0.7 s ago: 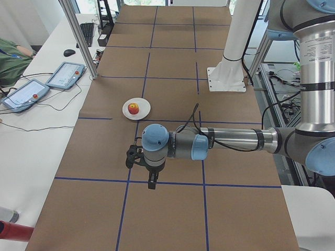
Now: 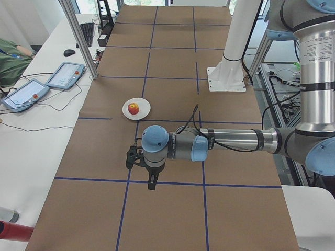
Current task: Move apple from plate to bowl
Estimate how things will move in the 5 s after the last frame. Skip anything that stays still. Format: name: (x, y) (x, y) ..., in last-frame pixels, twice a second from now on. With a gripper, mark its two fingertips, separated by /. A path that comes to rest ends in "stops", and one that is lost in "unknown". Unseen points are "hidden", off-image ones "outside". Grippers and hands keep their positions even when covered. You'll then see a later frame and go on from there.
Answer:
red-yellow apple: (133, 108) hidden hidden hidden (133, 108) (133, 108) (133, 108) (132, 108) (130, 108) (137, 112) (145, 117)
robot's left gripper: (153, 185)/(157, 166) (142, 176)/(147, 158) (124, 142)/(131, 128) (126, 121)/(130, 108) (130, 113)/(131, 102) (133, 112)/(134, 102) (135, 114)/(137, 104) (136, 114)/(137, 106) (130, 112)/(131, 104) (133, 112)/(135, 104) (149, 127)/(152, 118)

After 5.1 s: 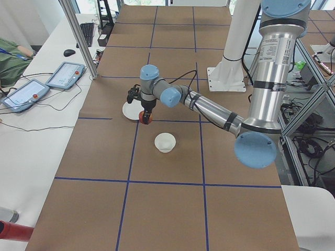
red-yellow apple: (146, 117) (152, 125) (158, 132) (165, 140) (164, 141) (164, 141) (164, 141) (164, 141) hidden hidden hidden
robot's left gripper: (151, 129)/(154, 120) (159, 142)/(160, 132) (163, 145)/(164, 135) (167, 146)/(167, 136) (167, 146)/(167, 136) (167, 146)/(167, 133) (156, 155)/(160, 142) (151, 172)/(157, 156) (156, 183)/(161, 164) stops

